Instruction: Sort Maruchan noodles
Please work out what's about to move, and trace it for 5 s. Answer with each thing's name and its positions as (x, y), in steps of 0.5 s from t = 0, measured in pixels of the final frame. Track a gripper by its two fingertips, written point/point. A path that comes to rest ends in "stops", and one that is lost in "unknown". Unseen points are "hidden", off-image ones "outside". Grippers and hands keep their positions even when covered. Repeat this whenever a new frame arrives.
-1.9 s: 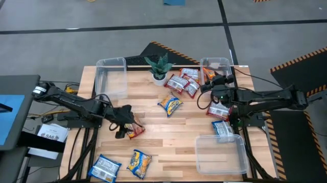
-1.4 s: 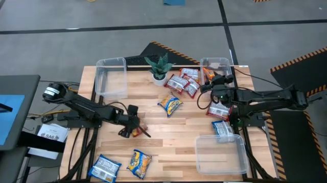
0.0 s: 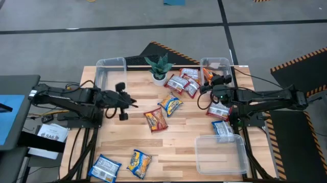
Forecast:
red noodle packet: (156, 120) (156, 120) (157, 119) (161, 113) (156, 107) (138, 89) (117, 72) (119, 79) stops
robot's left gripper: (137, 101)/(137, 101) (152, 117)/(150, 124) (161, 117)/(158, 126) (157, 113)/(156, 117) (157, 113)/(157, 113) (139, 83)/(139, 83) (113, 71)/(113, 71) (115, 65)/(119, 68) (136, 75)/(139, 80) (147, 87)/(149, 93) (148, 93)/(149, 99)
robot's right gripper: (204, 76)/(212, 73) (204, 76)/(211, 73) (203, 76)/(211, 73) (202, 78)/(210, 74) (201, 78)/(209, 74) (201, 78)/(209, 74) (201, 78)/(209, 74) (201, 78)/(209, 74) (194, 84)/(200, 80) (182, 89)/(187, 85) (177, 89)/(184, 85)

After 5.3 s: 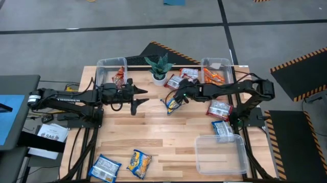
red noodle packet: (177, 84) (176, 83) (176, 83) (175, 85) (164, 99) (155, 112) (154, 115) (153, 115) (147, 108) (137, 97) (128, 87)
blue and yellow noodle packet: (173, 103) (173, 103) (173, 103) (171, 105) (170, 112) (171, 111) (171, 111) (171, 111) (171, 110) (172, 108) (173, 107)
robot's left gripper: (148, 92)/(149, 98) (148, 91)/(149, 97) (147, 92)/(148, 99) (137, 100)/(136, 108) (134, 95)/(134, 103) (132, 92)/(133, 99) stops
robot's right gripper: (177, 90)/(183, 86) (173, 88)/(179, 84) (176, 89)/(181, 85) (178, 92)/(178, 92) (167, 95)/(167, 95) (154, 87)/(154, 87) (150, 111)/(150, 107) (153, 119)/(151, 109) (159, 118)/(157, 109) (147, 108)/(147, 107) (131, 84)/(131, 84)

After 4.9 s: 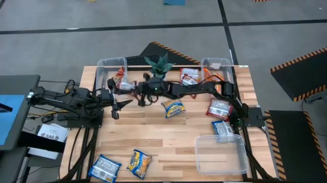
red noodle packet: (129, 88) (123, 82) (116, 76) (119, 84) stops
blue and yellow noodle packet: (173, 107) (173, 107) (173, 107) (173, 107) (173, 107) (173, 107) (173, 107) (172, 107) (170, 106) (180, 114) (197, 132)
robot's right gripper: (131, 89)/(131, 89) (130, 75)/(130, 75) (119, 77)/(119, 77) (119, 79)/(122, 73) (142, 85)/(143, 76) (167, 103)/(167, 94) (175, 102)/(179, 95) (175, 105)/(179, 99) (176, 106)/(178, 103) (180, 101)/(180, 101) (205, 129)/(205, 129)

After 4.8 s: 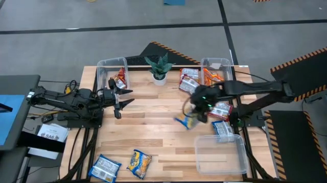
blue and yellow noodle packet: (188, 119) (210, 151) (204, 149) stops
red noodle packet: (190, 86) (190, 86) (190, 86) (190, 86) (190, 86) (190, 86) (189, 87) (187, 89) (180, 90) (147, 85) (130, 83)
robot's left gripper: (133, 91)/(134, 98) (133, 91)/(134, 98) (133, 91)/(134, 99) (133, 91)/(134, 99) (133, 92)/(135, 99) (133, 92)/(135, 99) (133, 92)/(135, 100) (133, 92)/(135, 100) (133, 92)/(135, 100) (133, 92)/(135, 100) (132, 99)/(132, 107)
robot's right gripper: (192, 114)/(192, 114) (216, 145)/(216, 145) (214, 144)/(214, 143) (202, 139)/(202, 137) (189, 100)/(189, 98) (182, 91)/(185, 86) (183, 90)/(185, 84) (186, 90)/(188, 86) (181, 90)/(181, 90) (141, 87)/(141, 87) (125, 75)/(125, 75)

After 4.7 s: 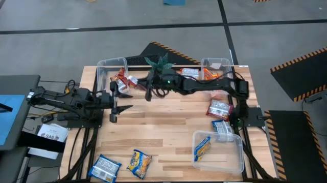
red noodle packet: (134, 83) (127, 84) (121, 85) (114, 85) stops
red noodle packet: (219, 110) (219, 110) (219, 110) (219, 110) (219, 110) (219, 110) (219, 110) (220, 110) (220, 110) (212, 112) (174, 107)
robot's left gripper: (133, 97)/(133, 105) (132, 99)/(132, 107) (132, 97)/(132, 105) (132, 97)/(132, 105) (133, 98)/(133, 106) (136, 96)/(136, 104) (145, 98)/(146, 106) (146, 96)/(147, 104) (146, 97)/(147, 104) (146, 96)/(147, 104) (133, 94)/(134, 102)
robot's right gripper: (136, 81)/(136, 81) (119, 70)/(119, 70) (117, 73)/(119, 68) (124, 69)/(126, 61) (160, 84)/(160, 75) (181, 104)/(181, 95) (193, 105)/(196, 97) (216, 112)/(223, 106) (215, 114)/(221, 108) (213, 114)/(213, 114) (175, 113)/(175, 113)

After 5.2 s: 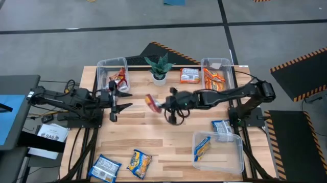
red noodle packet: (153, 104) (133, 88) (115, 73) (117, 80) (119, 83) stops
robot's left gripper: (132, 95)/(132, 103) (133, 96)/(133, 104) (133, 97)/(133, 105) (133, 97)/(134, 105) (134, 97)/(134, 106) (128, 85)/(131, 89) (126, 87)/(126, 87) (126, 92)/(126, 92) (113, 93)/(113, 93) (117, 91)/(117, 91) (116, 85)/(116, 85)
robot's right gripper: (158, 106)/(158, 106) (135, 85)/(135, 85) (118, 77)/(118, 76) (123, 77)/(125, 69) (148, 94)/(148, 86) (160, 97)/(161, 87) (177, 93)/(181, 84) (180, 91)/(185, 83) stops

